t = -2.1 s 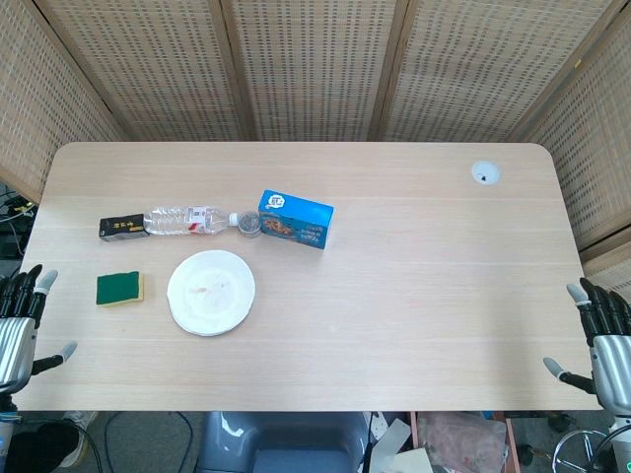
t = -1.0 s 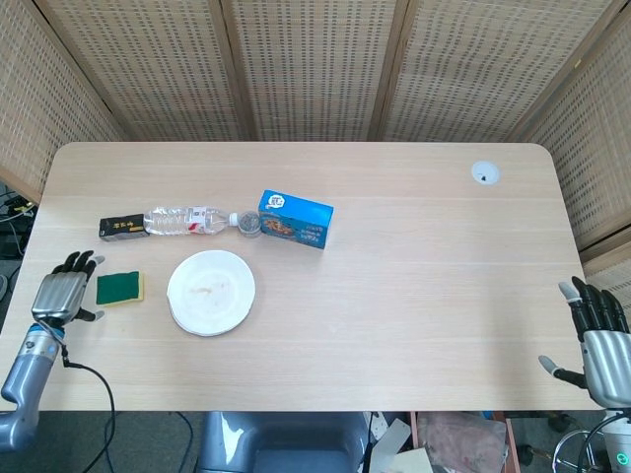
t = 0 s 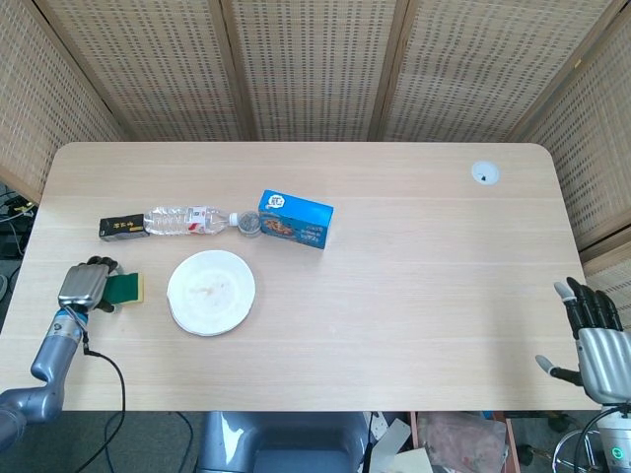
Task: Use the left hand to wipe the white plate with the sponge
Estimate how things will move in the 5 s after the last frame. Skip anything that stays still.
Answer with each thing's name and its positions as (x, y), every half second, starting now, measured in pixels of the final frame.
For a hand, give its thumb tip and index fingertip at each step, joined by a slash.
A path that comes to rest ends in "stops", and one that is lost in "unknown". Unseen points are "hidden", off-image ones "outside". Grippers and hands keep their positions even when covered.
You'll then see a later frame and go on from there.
green and yellow sponge: (119, 289) (123, 275) (150, 268) (176, 271) (196, 273) (196, 272) (204, 270) (208, 271) (206, 273) (183, 257) (174, 264)
left robot hand: (117, 307)/(121, 269) (119, 292)/(123, 254) (148, 282)/(161, 248) (176, 283)/(195, 255) (198, 286)/(218, 263) (201, 285)/(225, 269) (205, 283)/(228, 260) (209, 283)/(233, 261) (211, 286)/(237, 271) (189, 271)/(215, 258) (180, 277)/(205, 261)
right robot hand: (536, 357)/(556, 284) (537, 356)/(557, 282) (539, 354)/(558, 280) (541, 351)/(561, 278) (543, 349)/(564, 277) stops

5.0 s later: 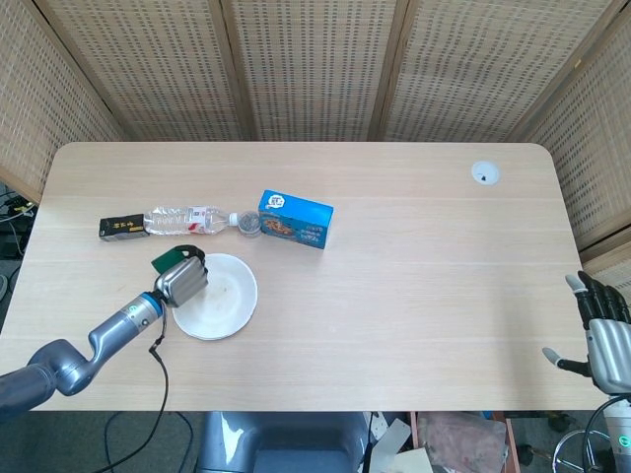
green and yellow sponge: (174, 264) (175, 268) (178, 270) (197, 280) (200, 286) (199, 286) (202, 287) (207, 280) (212, 288) (211, 285) (196, 271)
left robot hand: (180, 277)/(205, 261) (181, 281)/(204, 263) (185, 283)/(207, 264) (195, 294)/(212, 265) (199, 305)/(206, 269) (197, 305)/(203, 270) (199, 305)/(205, 270) (206, 298)/(212, 263) (210, 306)/(216, 271) (209, 303)/(216, 267) (194, 289)/(203, 252)

